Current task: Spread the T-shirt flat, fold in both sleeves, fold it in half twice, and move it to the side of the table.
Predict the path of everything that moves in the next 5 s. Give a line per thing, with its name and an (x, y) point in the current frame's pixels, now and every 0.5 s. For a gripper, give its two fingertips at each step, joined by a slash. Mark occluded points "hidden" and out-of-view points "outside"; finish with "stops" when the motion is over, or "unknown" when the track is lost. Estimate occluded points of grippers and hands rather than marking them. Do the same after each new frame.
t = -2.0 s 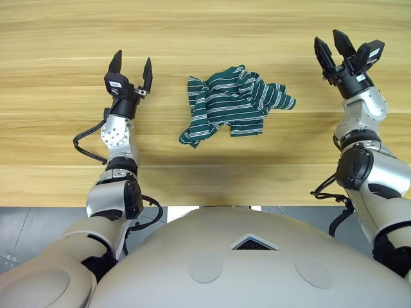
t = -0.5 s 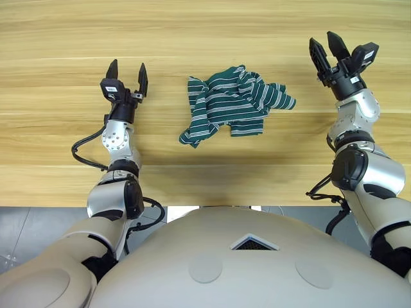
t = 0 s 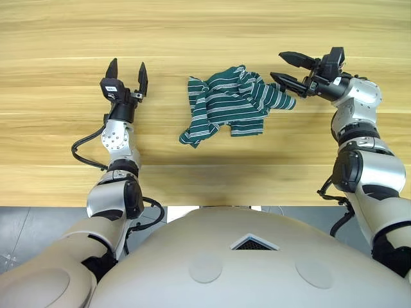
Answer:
green striped T-shirt: (231, 105) (231, 105) (231, 105) (231, 105) (228, 105) (224, 102) (218, 98) (227, 61) (221, 44) (227, 9) (219, 14)
left gripper: (116, 58)/(143, 62) (117, 55)/(145, 60) (136, 40)/(166, 52) (188, 78)/(212, 89) (185, 85)/(203, 94) (177, 83)/(189, 89) (167, 76)/(172, 78) (129, 63)/(133, 66) (121, 13)/(124, 16) outside outside
right gripper: (270, 73)/(279, 54) (252, 89)/(257, 74) (250, 90)/(255, 83) (248, 92)/(251, 88) (242, 91)/(245, 88) (243, 90)/(245, 87) (246, 88)/(248, 84) (308, 18)/(310, 17) outside outside outside

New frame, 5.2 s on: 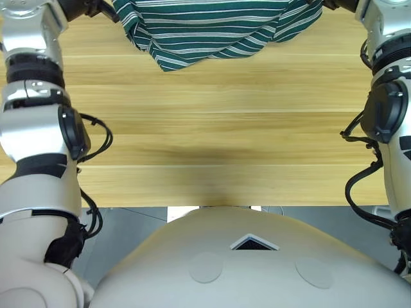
green striped T-shirt: (214, 21) (215, 105) (221, 113) (222, 113) (221, 112) (220, 110) (216, 105) (220, 106) (220, 107) (221, 112) (221, 115)
left gripper: outside (171, 164)/(171, 167) (173, 166)/(176, 184) (165, 59)/(177, 82) (168, 46)/(183, 65) (173, 62)/(190, 76) (166, 57)/(184, 71) (175, 58)/(191, 72) (177, 57)/(193, 71) (173, 54)/(189, 68) (155, 43)/(173, 57)
right gripper: outside (290, 130)/(290, 127) (299, 150)/(301, 133) (276, 104)/(280, 83) (268, 119)/(268, 98) (265, 154)/(259, 133) (274, 143)/(270, 122) (258, 123)/(261, 102) (260, 131)/(258, 109) (273, 161)/(267, 141) (247, 151)/(245, 131)

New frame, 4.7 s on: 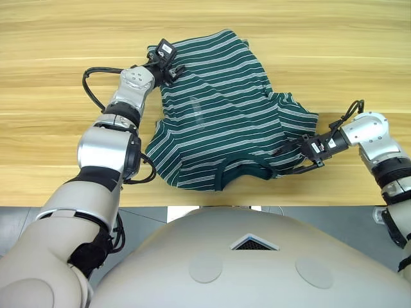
green striped T-shirt: (222, 116) (221, 115) (220, 110) (218, 106) stops
left gripper: (171, 53)/(186, 67) (144, 36)/(165, 50) (119, 75)/(141, 82) (124, 133)/(142, 134) (142, 141)/(153, 141) (155, 138)/(161, 138) (165, 130)/(170, 130) (187, 137)/(191, 139) (191, 142)/(202, 149) stops
right gripper: (277, 174)/(272, 155) (226, 136)/(227, 115) (196, 102)/(202, 83) (190, 76)/(198, 57) (186, 63)/(194, 41) (206, 72)/(214, 51) (238, 93)/(248, 72) (262, 99)/(274, 79) (289, 118)/(301, 109) (297, 122)/(305, 119) (290, 115)/(294, 113)

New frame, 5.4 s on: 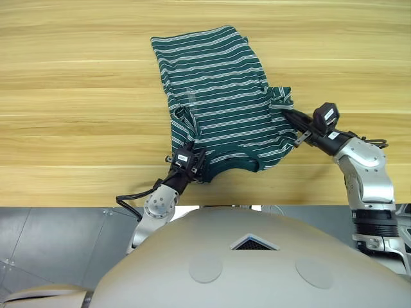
green striped T-shirt: (220, 105) (215, 106) (211, 107) (209, 109) (209, 110) (209, 111) (209, 113) (210, 124) (215, 133) (218, 118) (215, 105)
left gripper: (191, 141)/(205, 150) (186, 143)/(200, 153) (181, 145)/(194, 156) (157, 116)/(174, 127) (128, 125)/(142, 139) (138, 148)/(145, 162) (171, 154)/(172, 165) (183, 171)/(182, 179) (180, 173)/(180, 180) (175, 128)/(175, 133) (170, 101)/(170, 106)
right gripper: (283, 112)/(286, 109) (281, 113)/(289, 103) (279, 115)/(292, 97) (276, 139)/(284, 118) (273, 152)/(275, 127) (268, 151)/(266, 130) (260, 152)/(256, 141) (262, 163)/(256, 157) (278, 168)/(272, 162) (275, 125)/(272, 119) (266, 93)/(264, 85)

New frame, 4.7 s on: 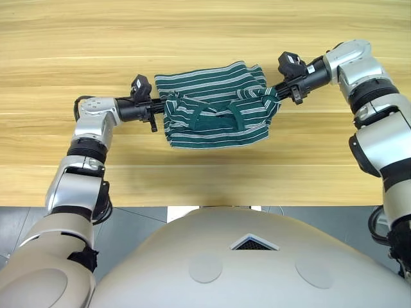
left gripper: (172, 101)/(172, 105) (168, 101)/(169, 106) (166, 92)/(171, 109) (159, 94)/(171, 114) (160, 96)/(178, 117) (177, 94)/(195, 115) (191, 98)/(207, 119) (199, 111)/(212, 131) (207, 123)/(217, 144) (210, 126)/(219, 147) (212, 127)/(221, 147)
right gripper: (267, 97)/(265, 92) (265, 90)/(263, 81) (259, 93)/(261, 77) (261, 91)/(263, 74) (260, 95)/(260, 79) (252, 110)/(250, 96) (245, 116)/(242, 105) (240, 108)/(238, 100) (235, 100)/(233, 95) (234, 86)/(234, 75) (234, 70)/(237, 53)

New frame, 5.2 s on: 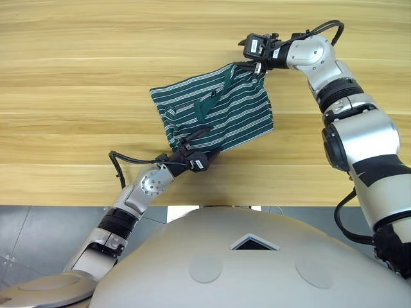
green striped T-shirt: (214, 111) (214, 111) (213, 112) (212, 112) (212, 113) (218, 112) (227, 110) (230, 112) (212, 110) (201, 121) (191, 132)
left gripper: (213, 127)/(222, 147) (200, 106)/(218, 129) (195, 100)/(213, 122) (191, 98)/(207, 118) (174, 84)/(190, 104) (156, 69)/(175, 88) (153, 79)/(176, 95) (133, 90)/(163, 101) (115, 74)/(148, 81) (115, 72)/(148, 79) (115, 69)/(148, 77)
right gripper: (234, 64)/(238, 44) (238, 105)/(240, 84) (234, 118)/(237, 99) (229, 125)/(232, 107) (226, 130)/(228, 113) (232, 122)/(235, 103) (238, 106)/(245, 88) (230, 102)/(241, 89) (197, 99)/(207, 84) (209, 124)/(214, 107) (220, 148)/(222, 130)

